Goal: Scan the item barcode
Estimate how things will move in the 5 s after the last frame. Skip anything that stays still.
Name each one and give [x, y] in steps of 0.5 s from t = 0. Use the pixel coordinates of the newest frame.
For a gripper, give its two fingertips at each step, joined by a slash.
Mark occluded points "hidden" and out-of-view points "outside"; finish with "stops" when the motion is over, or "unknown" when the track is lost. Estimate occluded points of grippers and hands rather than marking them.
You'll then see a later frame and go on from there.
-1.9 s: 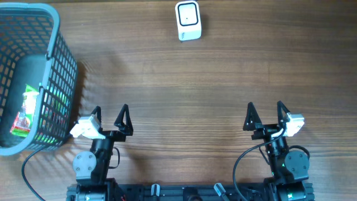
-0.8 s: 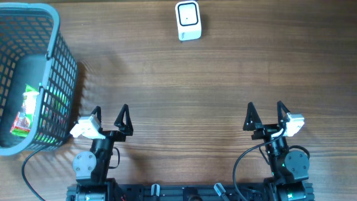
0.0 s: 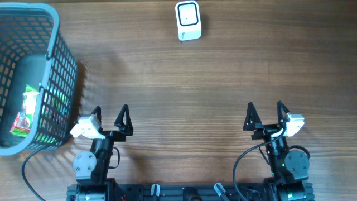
white and green noodle cup: [35, 109] hidden hidden hidden [39, 111] [39, 111] [37, 112] [35, 112] [33, 111] [23, 104] [21, 43]
left gripper: [98, 106]/[126, 104] [89, 82]/[113, 79] [81, 57]/[99, 53] [64, 49]/[79, 46] [36, 67]/[49, 66] [31, 76]/[41, 77] [32, 79]/[43, 80] [26, 80]/[38, 80] [25, 84]/[36, 85] [15, 78]/[26, 80] [12, 29]/[24, 32]

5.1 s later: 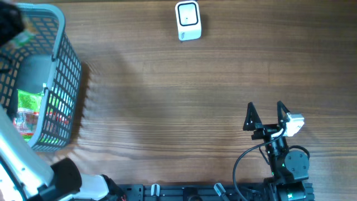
white and green noodle cup: [20, 31] [150, 40] [226, 86] [226, 97] stops
green snack bag: [29, 116] [28, 116] [28, 116] [28, 116] [28, 116] [29, 116] [30, 116] [31, 116] [31, 114] [32, 110] [40, 92]
left gripper: [11, 20]/[23, 22] [153, 27]/[161, 40] [215, 83]/[241, 77] [217, 88]/[243, 85] [202, 71]/[218, 70] [124, 77]/[141, 78] [47, 83]/[64, 87] [22, 91]/[38, 95] [25, 97]/[38, 100] [23, 98]/[32, 102] outside

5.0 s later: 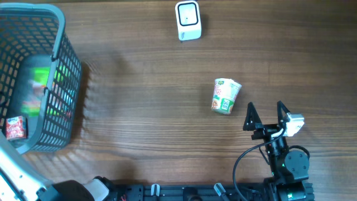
green snack bag: [40, 92] [35, 102] [35, 102] [35, 101] [31, 98] [16, 68] [84, 75] [173, 93] [180, 100] stops
light blue packet: [59, 102] [59, 102] [59, 101] [57, 100] [51, 91] [33, 50] [98, 69] [185, 105] [195, 116] stops
small red tissue pack: [16, 128] [12, 133] [12, 133] [11, 134] [11, 135] [15, 133] stops
left gripper: outside outside [13, 59]/[25, 61] [30, 74]/[41, 76] [31, 80]/[38, 85] [11, 53]/[16, 58] [84, 66]/[89, 68] [181, 90]/[187, 89] [146, 27]/[156, 28] [0, 49]/[8, 51] [38, 83]/[46, 85]

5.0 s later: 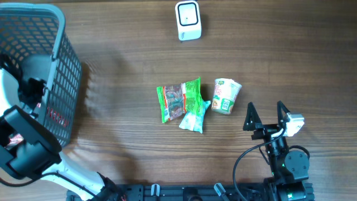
red coffee stick sachet: [52, 112] [60, 98] [69, 82] [99, 77] [147, 100] [150, 107] stops
small red tissue pack: [16, 133] hidden hidden [16, 133] [16, 133] hidden hidden hidden hidden hidden [22, 121]
left gripper: [38, 83]/[46, 85] [51, 82]/[58, 85] [66, 73]/[72, 77] [100, 69]/[105, 76] [147, 91]/[151, 94] [74, 26]/[87, 39] [53, 62]/[64, 73] [33, 97]/[42, 107] [31, 105]/[37, 114] [37, 95]/[42, 104] [23, 89]/[33, 92]

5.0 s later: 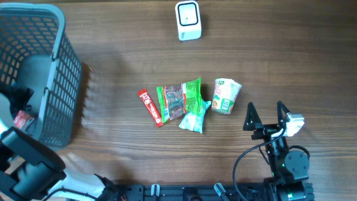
small red tissue pack: [22, 121] [23, 116] [10, 53] [118, 75] [141, 116] stops
left gripper: [23, 89]/[33, 92] [27, 103]/[31, 114] [9, 51]/[22, 60] [116, 69]/[124, 84] [141, 78]/[152, 77] [99, 44]/[110, 40] stops
right gripper: [250, 102]/[279, 101] [250, 102]/[279, 101] [250, 102]/[279, 101] [250, 102]/[279, 101] [250, 102]/[279, 101] [250, 102]/[279, 101] [250, 102]/[279, 101] [250, 102]/[279, 101] [250, 103]/[279, 102] [250, 104]/[279, 104] [255, 97]/[269, 85]

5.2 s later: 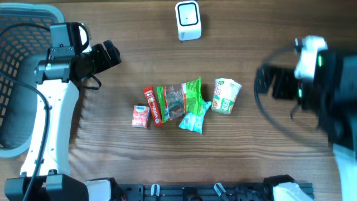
white and green noodle cup: [226, 96] [226, 96] [226, 96] [225, 96] [224, 95] [222, 95] [216, 94] [213, 93] [213, 94] [207, 95] [204, 96]
green snack bag: [180, 100] [180, 100] [180, 100] [180, 100] [180, 100] [180, 100] [178, 100] [178, 100] [178, 100] [171, 100] [167, 100]
red coffee stick sachet: [153, 106] [153, 106] [153, 106] [153, 106] [153, 106] [153, 106] [152, 106] [152, 106] [152, 106] [147, 108] [144, 109]
small red tissue pack: [141, 116] [141, 116] [141, 116] [141, 116] [141, 116] [141, 116] [141, 116] [141, 116] [141, 116] [136, 118] [133, 119]
right gripper: [259, 92]/[262, 71] [249, 89]/[252, 77] [240, 86]/[241, 82] [234, 88]/[235, 85] [229, 92]/[230, 89] [224, 95]/[225, 93] [216, 93]/[218, 90] [216, 90]/[218, 88] [221, 89]/[223, 87] [213, 92]/[214, 89] [208, 93]/[209, 91]

